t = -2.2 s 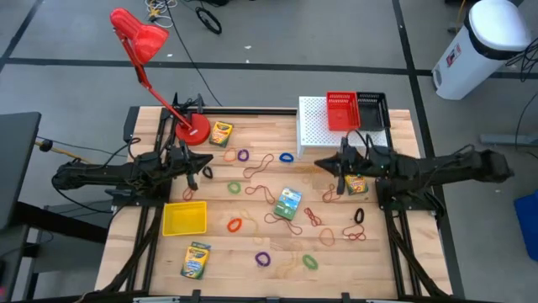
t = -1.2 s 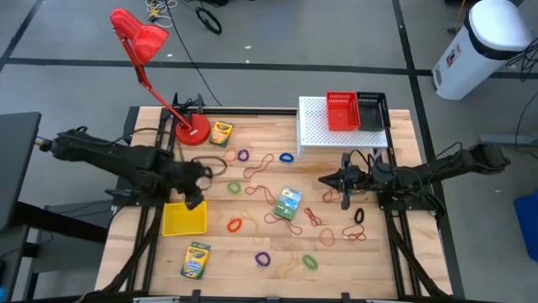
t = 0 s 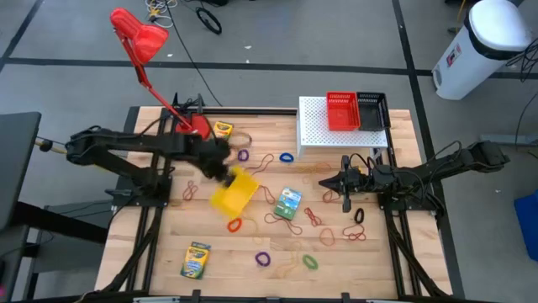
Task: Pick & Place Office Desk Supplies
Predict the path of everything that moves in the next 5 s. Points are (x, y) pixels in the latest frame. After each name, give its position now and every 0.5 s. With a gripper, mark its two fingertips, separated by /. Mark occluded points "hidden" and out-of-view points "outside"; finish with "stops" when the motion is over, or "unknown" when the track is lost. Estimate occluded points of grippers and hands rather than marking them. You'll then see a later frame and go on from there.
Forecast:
yellow plastic basket: (235, 192) (271, 173) (274, 173) (272, 173) (270, 174) (270, 174) (267, 173) (265, 170) (264, 164) (263, 159) (272, 146)
robot's left gripper: (230, 176)/(231, 177) (259, 167)/(260, 167) (258, 167)/(262, 167) (256, 160)/(259, 166) (241, 166)/(241, 167) (241, 163)/(241, 164) (245, 164)/(245, 165) stops
robot's right gripper: (319, 183)/(319, 183) (319, 183)/(319, 183) (319, 183)/(319, 183) (319, 184)/(319, 184) (310, 183)/(310, 183) (282, 195)/(283, 192) (271, 197)/(271, 191) (272, 192)/(272, 187) (280, 189)/(279, 181) (273, 184)/(273, 183) (286, 155)/(287, 154)

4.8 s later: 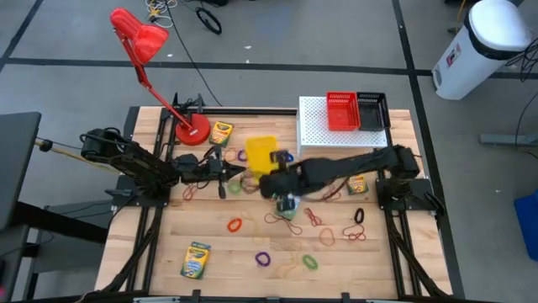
yellow plastic basket: (262, 156) (286, 130) (303, 114) (308, 112) (310, 111) (311, 111) stops
robot's right gripper: (271, 176)/(271, 175) (300, 139)/(300, 138) (309, 131)/(309, 130) (310, 130)/(310, 129) (311, 128)/(311, 127) (311, 128)/(311, 127) (314, 131)/(314, 130) (313, 130)/(313, 129) (315, 129)/(315, 125) (311, 130)/(312, 121) (348, 103)/(349, 103)

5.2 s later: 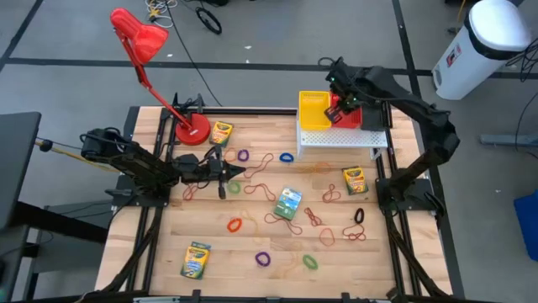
robot's left gripper: (246, 169)/(246, 170) (246, 169)/(246, 169) (246, 169)/(246, 169) (246, 169)/(246, 169) (246, 168)/(246, 169) (246, 168)/(246, 169) (246, 168)/(246, 169) (246, 168)/(246, 169) (246, 168)/(246, 168) (256, 180)/(256, 180) (258, 179)/(258, 179)
robot's right gripper: (343, 109)/(343, 109) (335, 119)/(335, 119) (335, 124)/(335, 124) (328, 117)/(328, 117) (322, 123)/(322, 123) (327, 122)/(327, 122) (327, 121)/(327, 121) (326, 122)/(326, 122) (319, 128)/(319, 128) (343, 130)/(343, 130) (371, 116)/(371, 116)

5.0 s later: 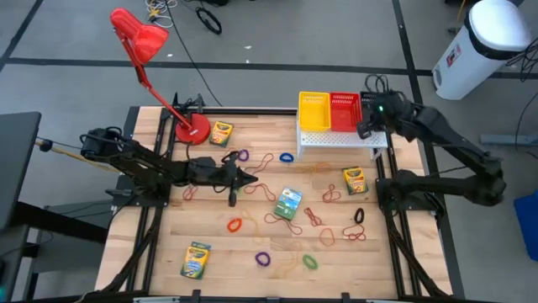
green hair tie: (235, 187) (235, 187) (235, 187) (235, 187) hidden hidden hidden hidden hidden (262, 188) (279, 197)
robot's left gripper: (258, 179)/(258, 179) (257, 180)/(257, 181) (257, 180)/(257, 181) (257, 180)/(257, 181) (257, 182)/(257, 183) (260, 184)/(261, 185) (231, 187)/(233, 196) (232, 189)/(233, 196) (240, 190)/(240, 190) (262, 190)/(262, 191) (278, 197)/(277, 198)
robot's right gripper: (371, 116)/(371, 116) (366, 121)/(366, 121) (367, 125)/(367, 125) (369, 115)/(369, 115) (333, 137)/(333, 137) (318, 171)/(318, 170) (321, 181)/(321, 181) (321, 185)/(321, 185) (321, 184)/(321, 184) (310, 186)/(310, 183) (286, 197)/(286, 188)

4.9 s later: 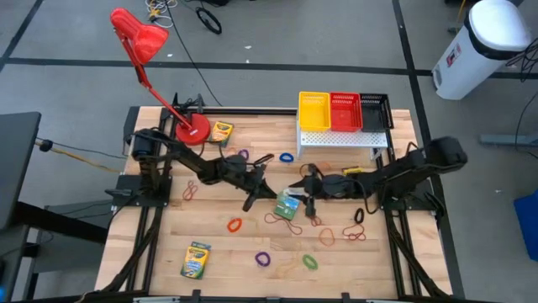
green hair tie: (278, 197) (282, 195) (290, 186) (324, 157) hidden hidden hidden hidden (376, 117) stops
robot's left gripper: (277, 197)/(277, 197) (280, 196)/(280, 197) (278, 182)/(276, 189) (267, 171)/(266, 178) (267, 172)/(266, 179) (267, 173)/(267, 180) (267, 172)/(267, 178) (267, 172)/(267, 172) stops
robot's right gripper: (288, 195)/(289, 187) (281, 198)/(282, 191) (289, 188)/(289, 187) (338, 139)/(339, 138) (376, 108)/(377, 107) (372, 109)/(374, 107) (374, 107)/(380, 104) (347, 122)/(348, 122) (322, 158)/(322, 157) (322, 194)/(324, 189) (327, 200)/(330, 190)

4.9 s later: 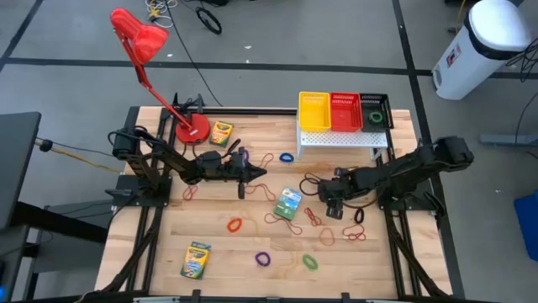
red rubber band: hidden hidden hidden hidden hidden hidden (346, 106) (345, 112) (345, 117) stops
robot's right gripper: (328, 201)/(330, 191) (325, 196)/(328, 187) (326, 191)/(327, 190) (312, 187)/(312, 186) (324, 143)/(324, 143) (347, 93)/(347, 93) (351, 86)/(352, 86) (348, 97)/(348, 97) (344, 107)/(347, 106) (341, 110)/(347, 107) (336, 109)/(347, 103)

